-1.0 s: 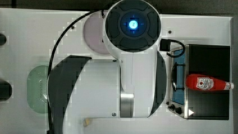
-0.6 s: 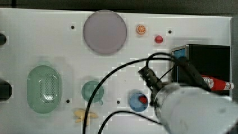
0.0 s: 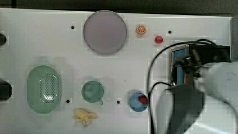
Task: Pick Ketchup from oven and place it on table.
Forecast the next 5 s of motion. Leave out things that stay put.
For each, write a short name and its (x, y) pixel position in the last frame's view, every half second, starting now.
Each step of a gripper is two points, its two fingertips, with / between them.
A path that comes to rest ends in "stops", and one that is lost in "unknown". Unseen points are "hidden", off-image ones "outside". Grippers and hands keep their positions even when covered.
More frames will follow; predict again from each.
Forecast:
red ketchup bottle: (208, 83) (208, 83) (207, 82) (202, 82) (198, 74) hidden hidden hidden (122, 72) (122, 72) hidden
gripper: (192, 88)/(181, 66) (228, 100)/(225, 78) (219, 97)/(219, 79) (207, 91)/(207, 77) (205, 76)/(203, 61) (138, 49)/(129, 36) (116, 79)/(107, 70) (136, 77)/(129, 68) (134, 77)/(124, 64) (133, 78)/(123, 64) (151, 67)/(135, 43)

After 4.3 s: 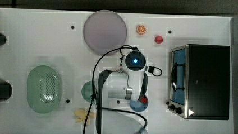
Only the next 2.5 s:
gripper: (134, 78)/(125, 65) (142, 62)/(129, 41) (151, 76)/(134, 49) (144, 81)/(130, 60) (138, 75)/(124, 53) (139, 78)/(124, 56)

